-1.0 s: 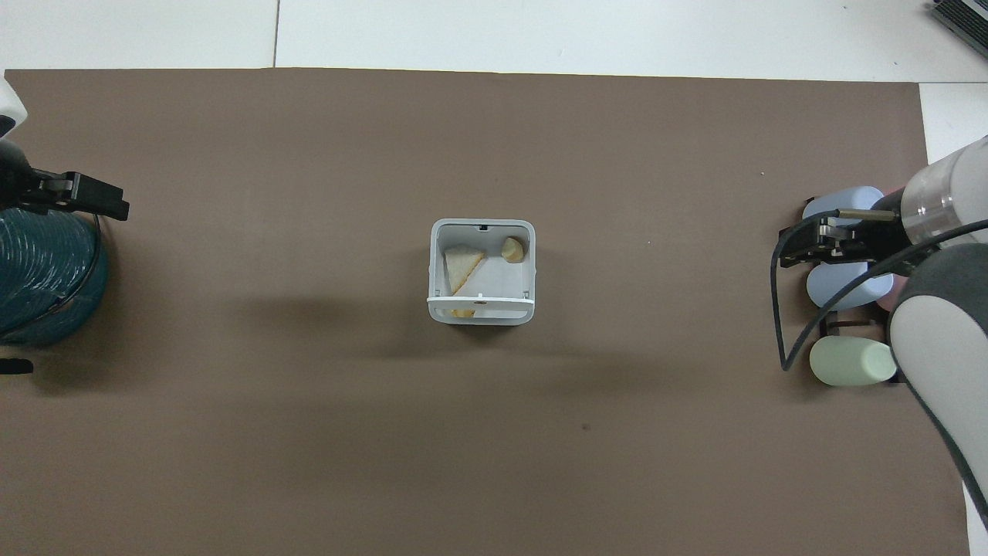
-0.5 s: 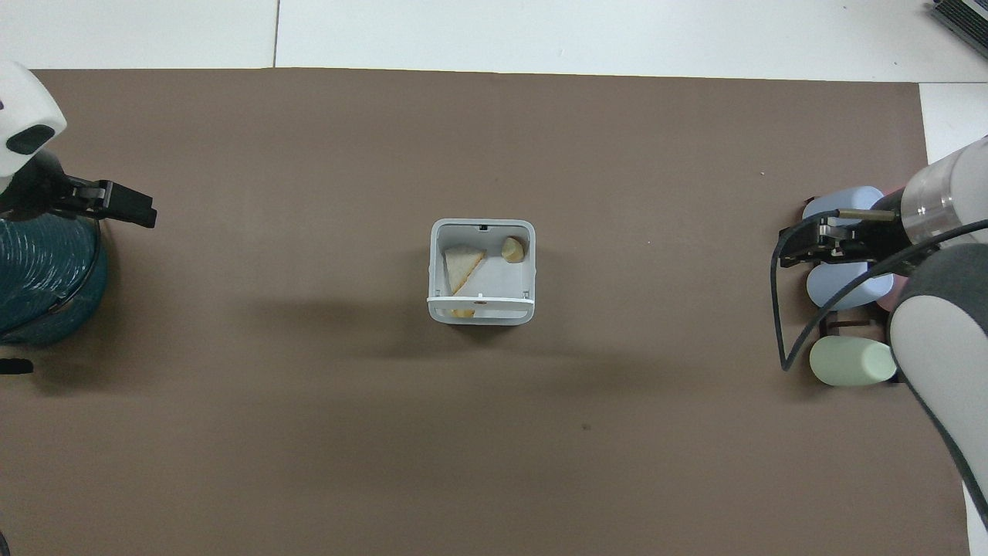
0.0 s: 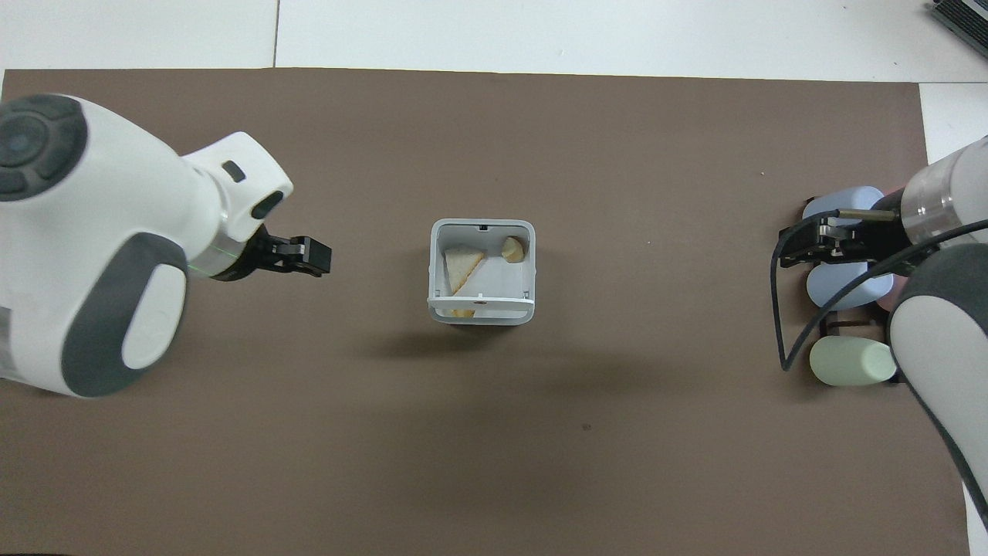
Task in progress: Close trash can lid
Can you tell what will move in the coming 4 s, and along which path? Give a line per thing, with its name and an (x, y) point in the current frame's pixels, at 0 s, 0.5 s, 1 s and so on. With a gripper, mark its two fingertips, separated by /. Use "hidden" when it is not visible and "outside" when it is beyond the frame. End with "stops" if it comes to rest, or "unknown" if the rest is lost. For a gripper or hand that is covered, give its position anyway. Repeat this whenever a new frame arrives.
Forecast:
white trash can lid: (482, 307) (482, 307) (482, 301) (482, 275) stops
robot's left gripper: (323, 269)/(251, 267) (432, 335)/(389, 333) (468, 314)/(443, 314) (454, 260)/(448, 261) (473, 240)/(468, 241) (477, 237)/(472, 238) (397, 218)/(383, 222) (228, 220)/(200, 224) (160, 208)/(78, 214)

